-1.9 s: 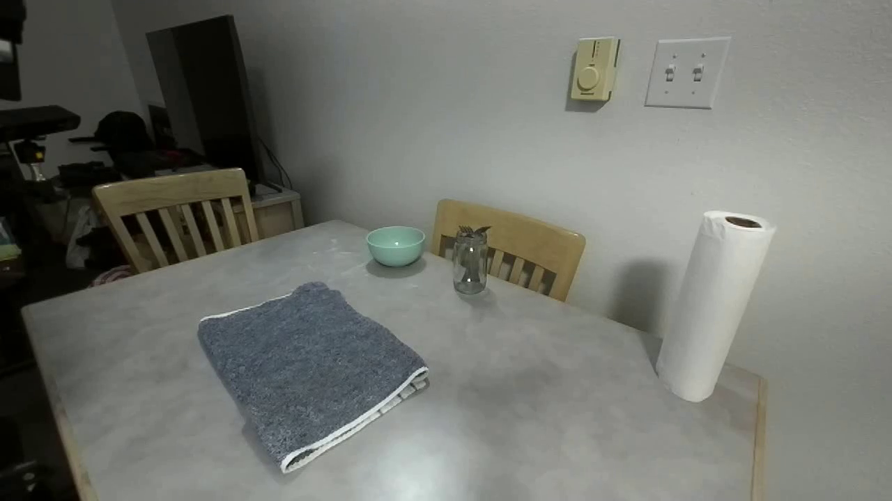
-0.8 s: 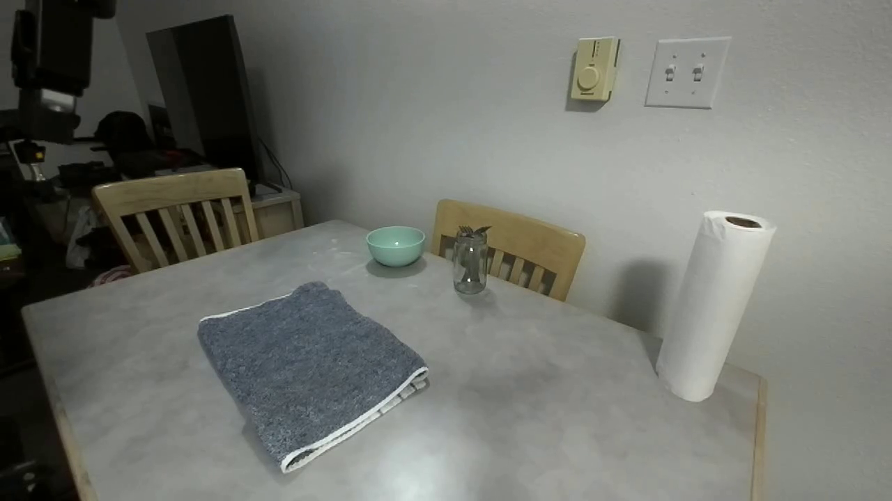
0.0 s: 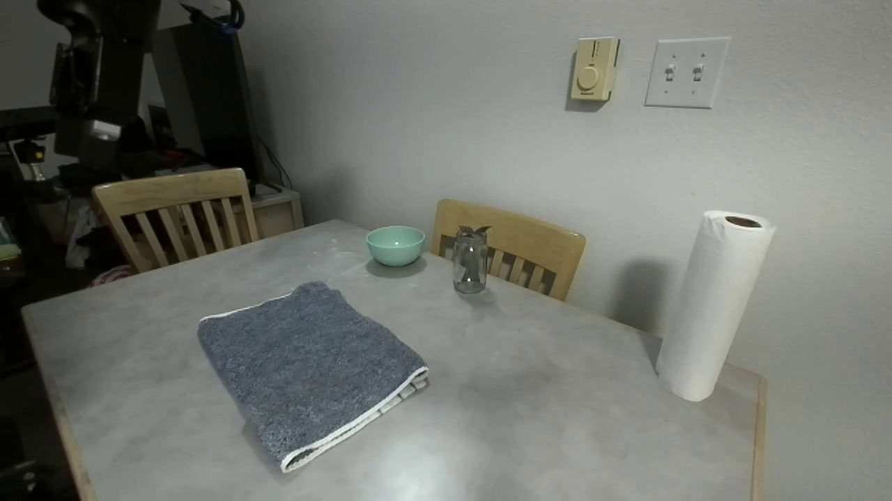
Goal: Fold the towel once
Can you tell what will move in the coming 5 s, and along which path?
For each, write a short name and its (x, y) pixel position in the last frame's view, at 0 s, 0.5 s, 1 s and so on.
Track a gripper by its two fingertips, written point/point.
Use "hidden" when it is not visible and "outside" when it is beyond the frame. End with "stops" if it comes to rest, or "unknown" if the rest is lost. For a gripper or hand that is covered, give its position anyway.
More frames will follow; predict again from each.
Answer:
gripper: (103, 166)/(74, 156) (158, 204)/(139, 192) (182, 219)/(161, 207) (185, 214)/(171, 207) (233, 248)/(213, 237) (241, 254)/(219, 242) (245, 253)/(228, 244) (252, 261)/(235, 252) (252, 263)/(237, 254) (259, 279)/(243, 270) (267, 294)/(250, 285)

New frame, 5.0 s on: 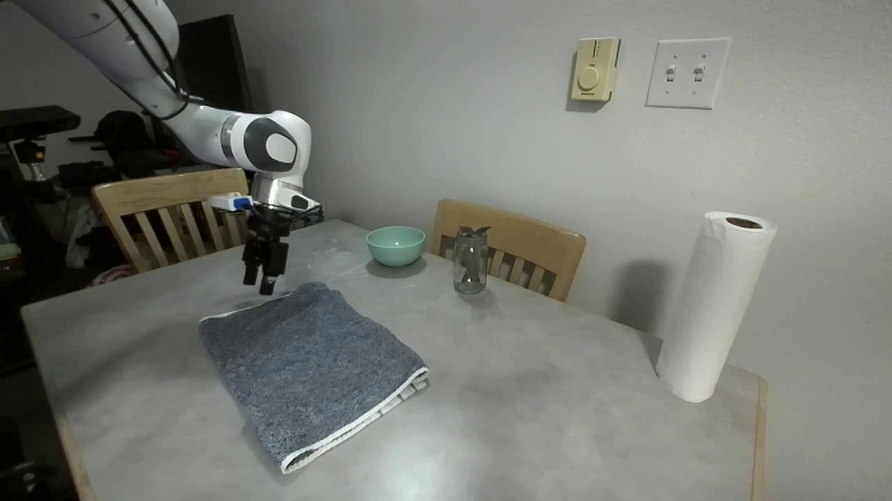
blue-gray towel: (309, 370) (309, 370) (309, 370) (309, 370) (309, 370) (309, 370) (309, 370) (309, 370) (309, 369) (309, 360) (307, 345)
gripper: (267, 294)/(250, 285) (275, 292)/(257, 288) (277, 296)/(256, 293) (282, 287)/(259, 287) (282, 296)/(260, 297) (285, 306)/(262, 306) (283, 306)/(263, 307) (280, 308)/(266, 308) (276, 309)/(272, 309) (279, 302)/(275, 302) (279, 289)/(275, 289)

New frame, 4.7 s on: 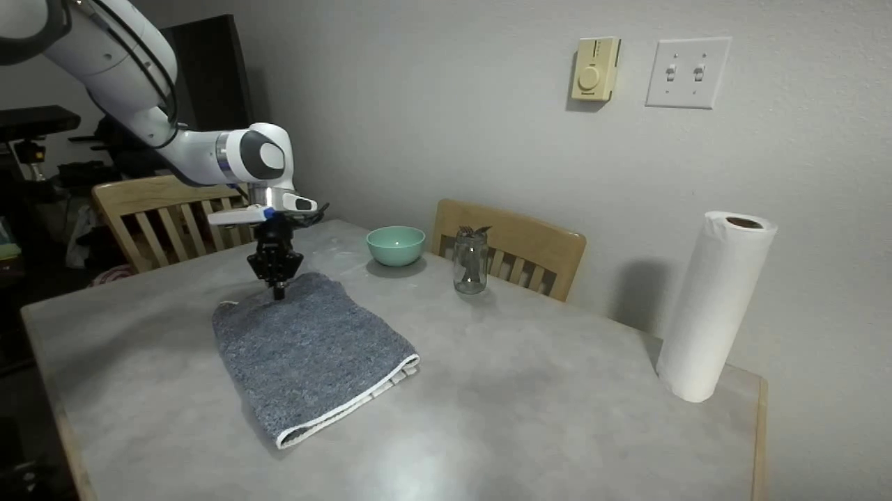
blue-gray towel: (308, 355) (307, 340) (307, 331) stops
gripper: (279, 298)/(276, 298) (279, 282)/(275, 282) (283, 266)/(279, 266) (281, 259)/(276, 259) (282, 257)/(277, 257) (295, 268)/(290, 267) (300, 266)/(295, 266) (298, 263)/(293, 263) (293, 270)/(288, 270) stops

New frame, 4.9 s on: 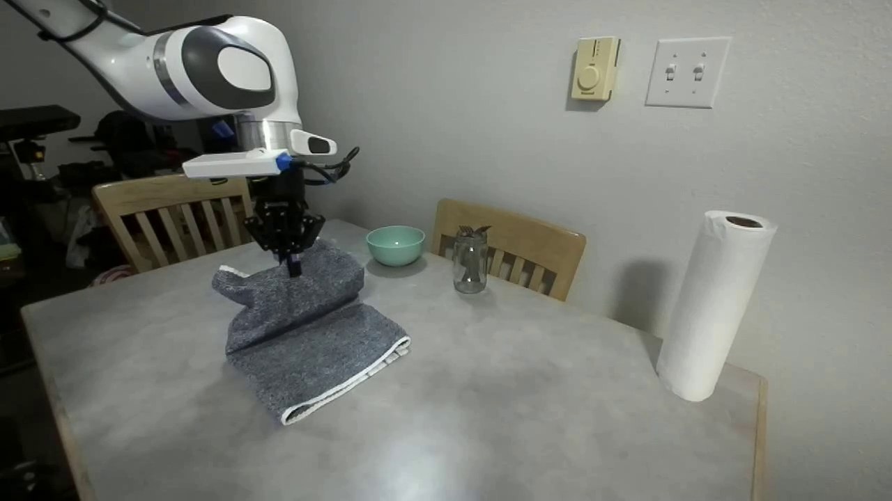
blue-gray towel: (307, 331) (307, 331) (305, 329) (303, 328) (293, 336) (296, 343) (298, 352) (300, 350) (301, 348) (301, 359) (305, 365)
gripper: (296, 275)/(291, 275) (296, 275)/(291, 275) (288, 273)/(283, 272) (290, 259)/(285, 257) (274, 263)/(269, 259) (295, 289)/(291, 284) (294, 314)/(291, 309) (306, 308)/(302, 303) (313, 298)/(309, 293) (324, 309)/(302, 278) (343, 284)/(303, 240)

